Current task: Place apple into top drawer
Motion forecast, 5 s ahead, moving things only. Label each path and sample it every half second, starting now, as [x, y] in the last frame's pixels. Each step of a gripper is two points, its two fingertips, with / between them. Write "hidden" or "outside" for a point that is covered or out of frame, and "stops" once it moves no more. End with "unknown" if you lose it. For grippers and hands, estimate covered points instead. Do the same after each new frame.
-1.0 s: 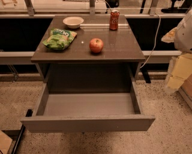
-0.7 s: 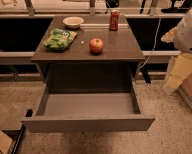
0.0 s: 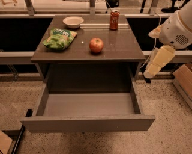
robot gripper with yellow fingers: [146, 76]/[149, 35] [134, 72]/[142, 37] [123, 69]/[134, 38] [112, 65]/[127, 39] [104, 61]/[120, 37] [97, 58]/[114, 36] [91, 56]/[109, 36] [87, 55]/[105, 36] [84, 53]/[102, 37] [86, 51]/[97, 40] [90, 49]/[97, 41]

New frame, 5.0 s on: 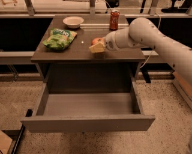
red apple: [98, 45] [101, 49] [100, 56] [98, 67] [97, 79] [96, 87] [94, 89] [94, 94] [94, 96] [93, 96] [94, 99]
robot gripper with yellow fingers: [90, 49]/[97, 41] [94, 55]/[99, 43] [94, 65]/[96, 51] [93, 76]/[95, 62] [92, 87]/[94, 73] [91, 95]/[92, 81] [89, 97]/[91, 83] [89, 102]/[91, 88] [89, 103]/[91, 90] [88, 104]/[90, 90] [89, 108]/[91, 88]

